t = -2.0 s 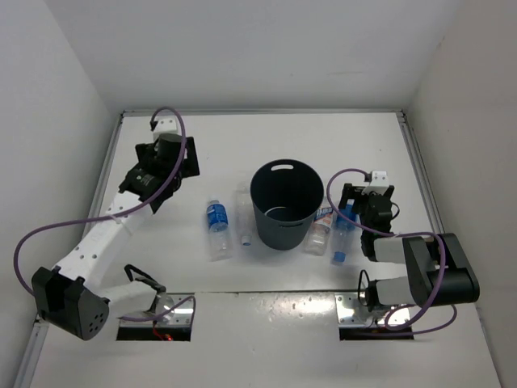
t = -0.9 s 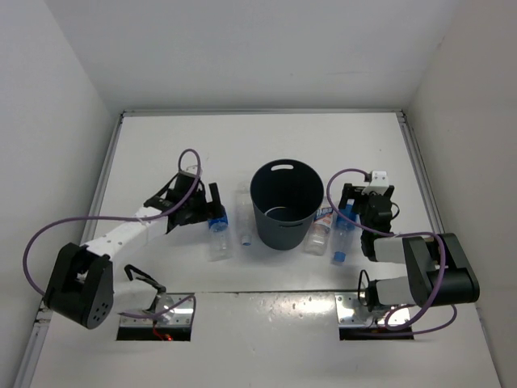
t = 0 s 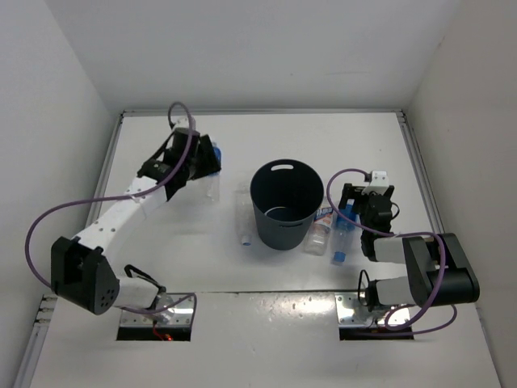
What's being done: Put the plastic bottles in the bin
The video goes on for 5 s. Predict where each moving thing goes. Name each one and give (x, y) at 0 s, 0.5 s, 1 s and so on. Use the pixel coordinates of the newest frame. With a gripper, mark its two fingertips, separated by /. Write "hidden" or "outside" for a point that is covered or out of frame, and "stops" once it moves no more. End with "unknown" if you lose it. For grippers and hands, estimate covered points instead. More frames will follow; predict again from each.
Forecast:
blue-label bottle with white cap: (212, 171) (206, 124) (264, 143) (289, 177) (290, 185) (285, 211) (284, 215) stops
clear unlabeled bottle: (245, 213) (245, 213) (245, 213) (245, 213) (245, 213) (245, 213) (245, 213) (245, 213) (245, 213) (244, 213) (235, 189)
robot's left gripper: (200, 169)/(218, 163) (197, 123)/(215, 115) (255, 138)/(272, 135) (285, 172)/(303, 173) (279, 176)/(304, 178) (263, 161)/(293, 162) (184, 143)/(213, 135) (215, 203)/(238, 200) (227, 204)/(250, 203) (237, 204)/(257, 202) (226, 186)/(241, 184)

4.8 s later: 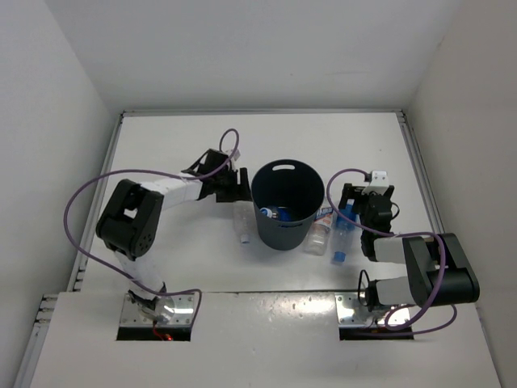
clear unlabeled bottle: (242, 212) (223, 149) (242, 118) (283, 158) (289, 180) (294, 191) (299, 198) (288, 195) stops
robot's left gripper: (236, 200)/(252, 199) (208, 133)/(224, 128) (217, 96)/(234, 92) (283, 148)/(300, 152) (278, 163)/(299, 168) (272, 163)/(297, 170) (231, 142)/(262, 145) (182, 166)/(215, 167) (169, 173)/(203, 175) (181, 200)/(211, 203) (185, 207)/(214, 208)
robot's right gripper: (344, 190)/(372, 191) (344, 190)/(372, 191) (344, 190)/(372, 191) (344, 190)/(372, 191) (344, 190)/(372, 191) (344, 190)/(372, 191) (344, 190)/(372, 191) (344, 190)/(372, 191) (357, 177)/(386, 185) (359, 189)/(385, 204) (339, 215)/(361, 232)

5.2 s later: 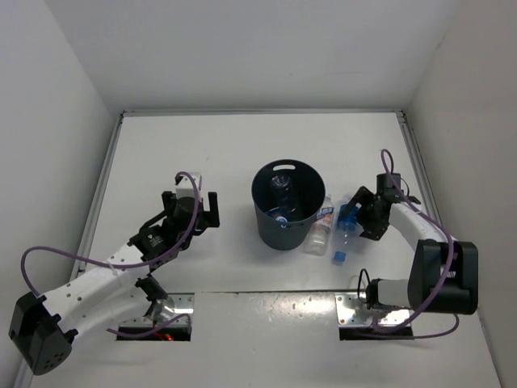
clear unlabeled bottle: (284, 195) (284, 195) (284, 195) (284, 195) (284, 195) (282, 196) (277, 198) (277, 198) (276, 197) (273, 198) (272, 197)
blue-label bottle with blue cap: (345, 229) (360, 226) (376, 156) (326, 123) (281, 151) (291, 189) (299, 206) stops
bottle with white and orange label: (321, 226) (321, 226) (321, 226) (321, 226) (321, 226) (321, 226) (321, 226) (321, 226) (321, 226) (327, 222) (341, 195)
robot's right gripper: (341, 217)/(361, 234) (352, 224)/(362, 237) (377, 146)/(387, 158) (316, 115)/(333, 119) (270, 148)/(291, 143) (280, 160)/(307, 155) (306, 144)/(345, 146) (369, 160)/(393, 181) (320, 202)/(343, 217) (313, 225)/(335, 236) (343, 179)/(360, 194)

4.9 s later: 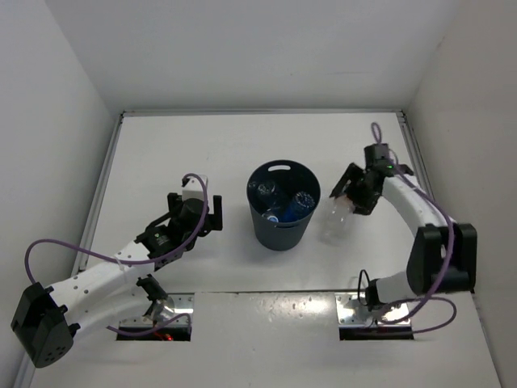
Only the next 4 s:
bottle with white and orange label: (342, 211) (340, 142) (305, 140) (278, 157) (281, 176) (284, 180) stops
robot's right gripper: (332, 197)/(351, 210) (337, 128)/(356, 138) (267, 142)/(292, 137) (262, 158)/(291, 151) (270, 158)/(300, 153) (296, 147)/(331, 148) (338, 175)/(370, 187) (338, 204)/(370, 215) (339, 217)/(370, 229)

